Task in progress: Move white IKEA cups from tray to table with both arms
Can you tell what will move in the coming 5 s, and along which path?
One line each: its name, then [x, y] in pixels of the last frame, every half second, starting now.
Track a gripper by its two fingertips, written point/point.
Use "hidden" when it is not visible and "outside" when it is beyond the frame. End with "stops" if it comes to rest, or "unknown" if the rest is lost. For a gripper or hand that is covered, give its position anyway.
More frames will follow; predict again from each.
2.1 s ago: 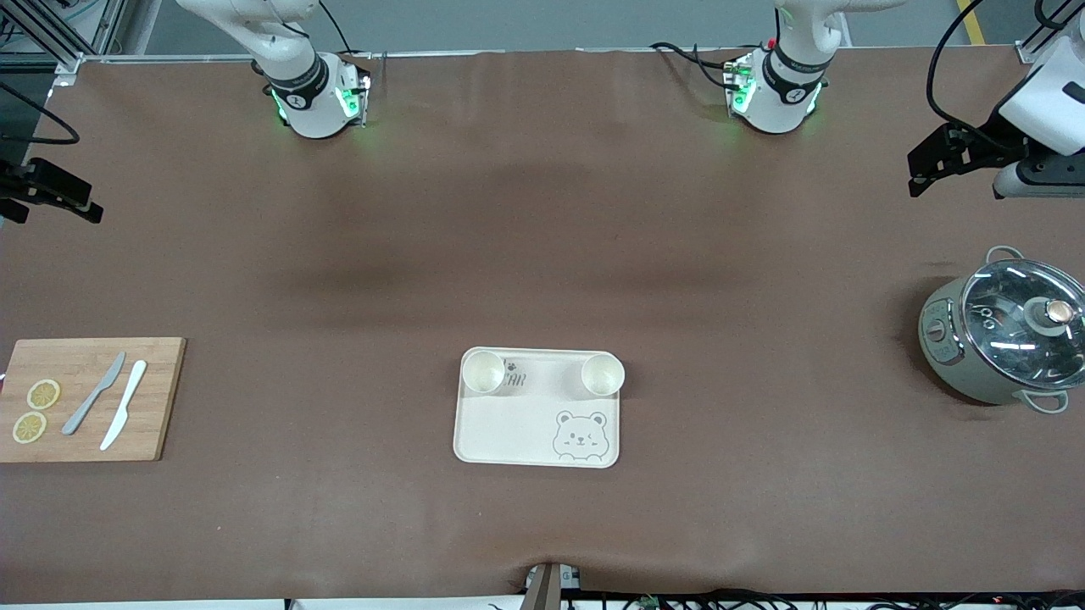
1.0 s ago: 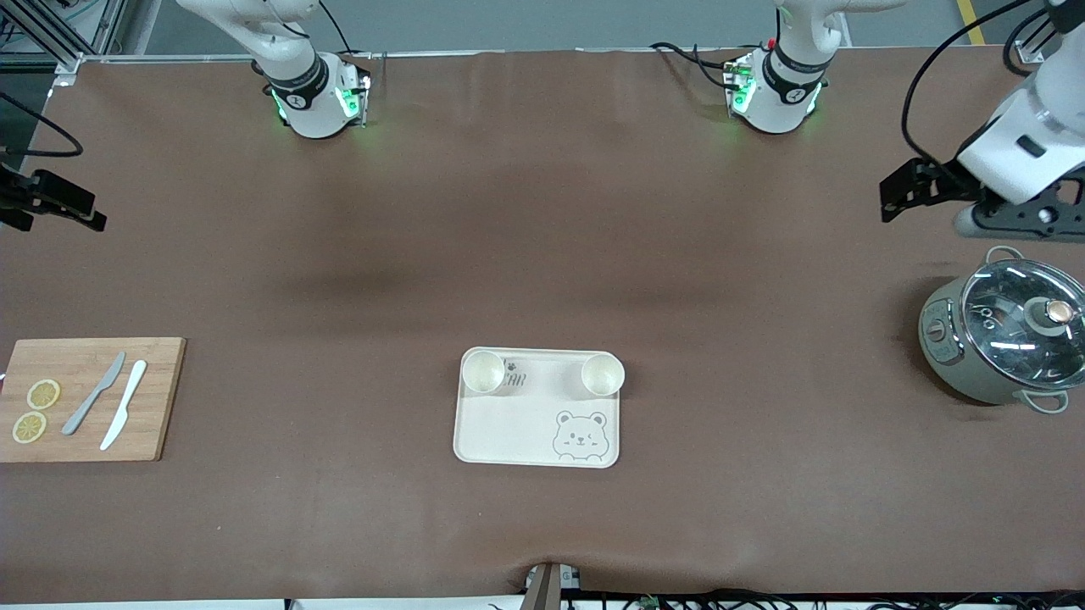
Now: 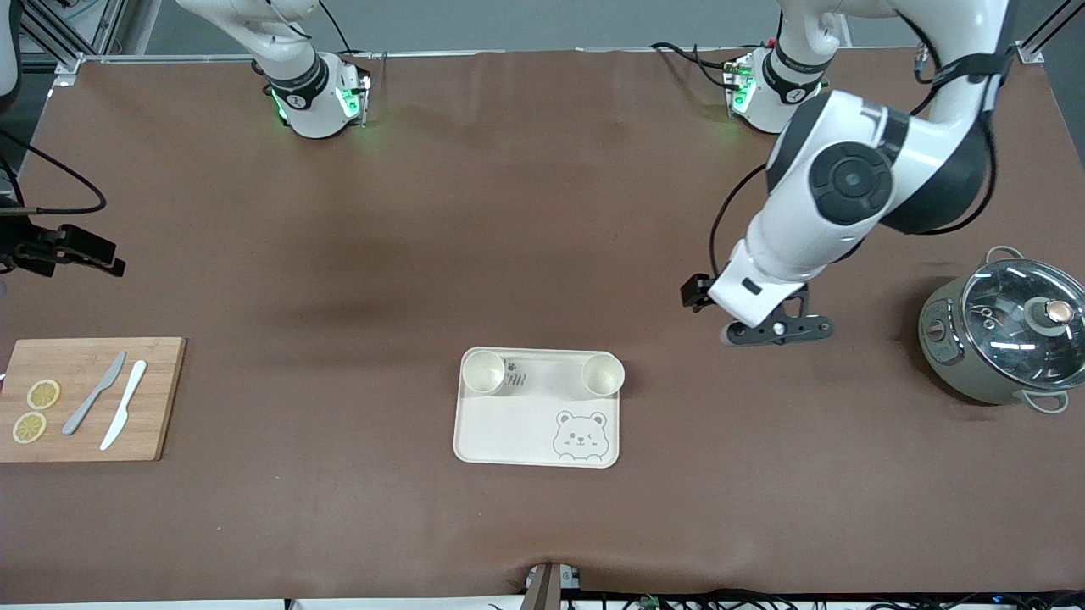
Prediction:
white cup: [485, 373] [485, 373] [485, 373] [485, 373] [485, 373] [485, 373] [485, 373] [485, 373] [479, 374] [389, 369] [295, 351]
white cup: [602, 374] [602, 374] [602, 374] [607, 375] [646, 376] [685, 377] [727, 372] [770, 361] [783, 354] stops
robot's left gripper: [697, 305]/[755, 302] [630, 334]/[678, 327] [609, 361]/[641, 355] [609, 368]/[630, 364] [616, 373]/[617, 373] [673, 379]/[674, 378] [779, 361]/[780, 360] [808, 348]/[810, 347] [797, 349]/[798, 348] [790, 348]/[792, 347] [779, 354]/[804, 343]
robot's right gripper: [55, 270]/[120, 270] [45, 304]/[112, 304] [107, 356]/[168, 353] [186, 401]/[237, 399] [303, 390]/[348, 396] [387, 376]/[431, 391] [425, 361]/[468, 376] [455, 357]/[481, 365] [467, 372]/[468, 372] [377, 362]/[378, 362] [276, 341]/[277, 342]

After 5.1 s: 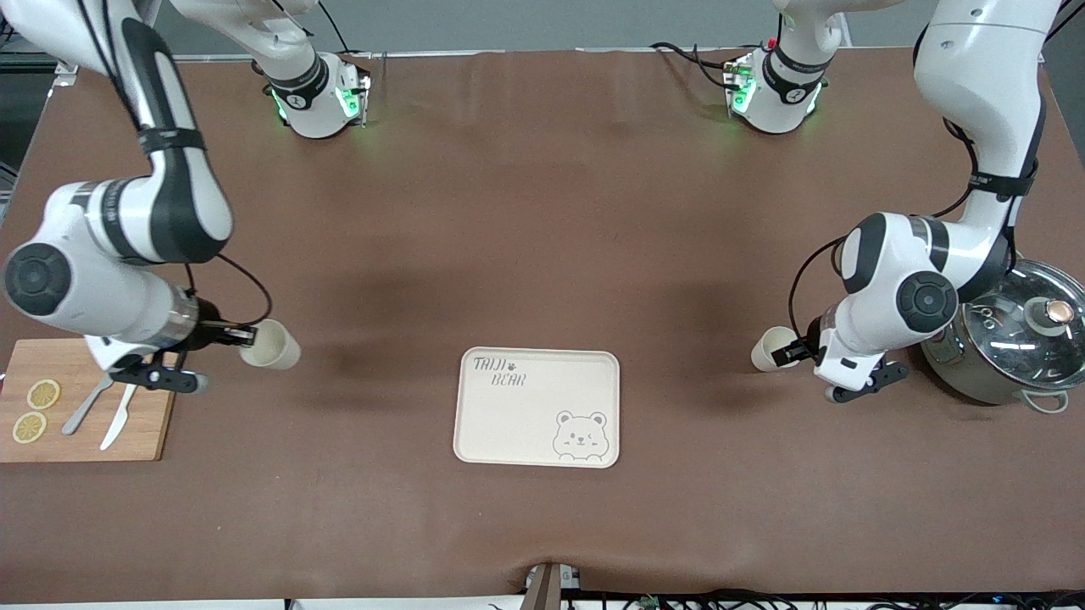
white cup: [270, 344] [217, 320] [230, 308] [241, 305] stops
robot's left gripper: [780, 358]/[814, 344] [813, 352]/[861, 332] [869, 338]/[929, 321] [921, 300]/[992, 290] [945, 230]/[1021, 220] [954, 219]/[1026, 210] [953, 218]/[1026, 210] [942, 216]/[1016, 210] stops
robot's right gripper: [245, 341]/[246, 341] [195, 319]/[196, 319] [209, 306]/[210, 306] [218, 303]/[219, 303] [215, 302]/[233, 302] [161, 304]/[204, 296] [60, 354]/[126, 326] [38, 296]/[109, 271] [64, 258]/[132, 245] [22, 246]/[92, 241] [22, 232]/[96, 224]

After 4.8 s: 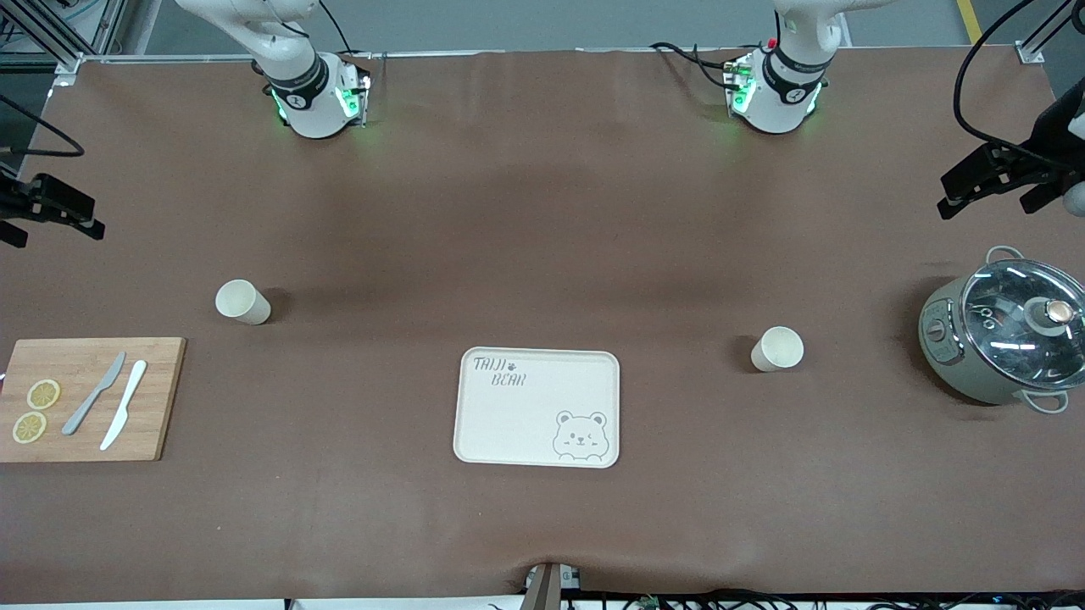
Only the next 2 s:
robot's left gripper: [944, 213]/[1020, 208] [944, 206]/[1020, 201] [935, 205]/[1011, 201] [906, 202]/[982, 202] [899, 207]/[974, 207]
robot's right gripper: [28, 242]/[100, 234] [14, 230]/[89, 223] [10, 220]/[83, 221] stops

